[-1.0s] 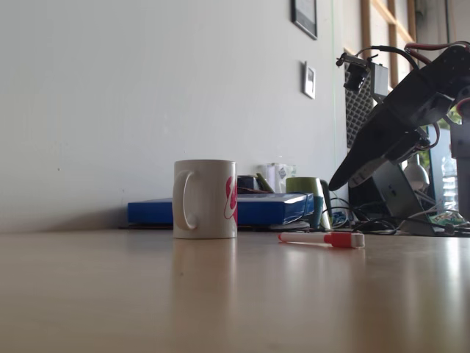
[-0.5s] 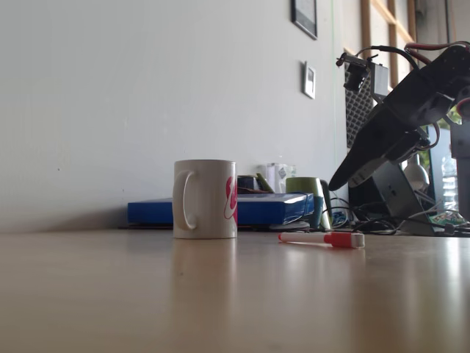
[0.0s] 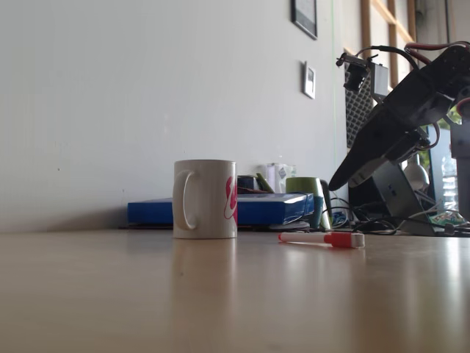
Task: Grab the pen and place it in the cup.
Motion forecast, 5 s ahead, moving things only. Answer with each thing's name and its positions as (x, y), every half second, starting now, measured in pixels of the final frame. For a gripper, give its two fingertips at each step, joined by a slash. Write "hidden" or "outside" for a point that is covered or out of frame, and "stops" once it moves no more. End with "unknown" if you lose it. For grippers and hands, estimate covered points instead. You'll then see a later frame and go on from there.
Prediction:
gripper: (316, 177)/(338, 176) (316, 177)/(338, 176) (307, 160)/(330, 160) (289, 178)/(318, 177) (287, 204)/(319, 201) (288, 218)/(318, 213) (290, 235)/(319, 229) (292, 242)/(322, 236) (291, 246)/(323, 240) (287, 254)/(297, 252) (289, 254)/(292, 253)

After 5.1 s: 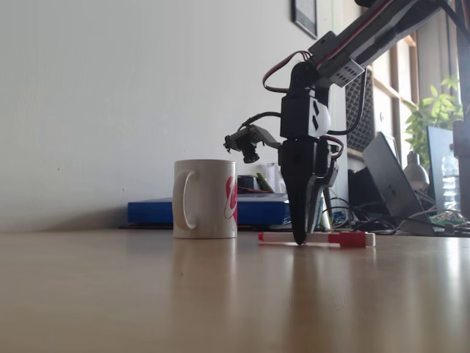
red and white marker pen: (317, 238) (322, 207) (297, 149) (251, 82) (220, 60) (202, 75) (204, 91) (201, 109) (205, 140) (213, 196) (212, 196)
gripper: (289, 253)/(292, 252) (294, 222)/(297, 222) (268, 151)/(271, 151) (235, 71)/(238, 71) (213, 51)/(216, 52) (196, 64)/(199, 66) (197, 83)/(201, 84) (194, 104)/(197, 105) (193, 105)/(209, 110) (193, 105)/(219, 113) (193, 105)/(219, 113)

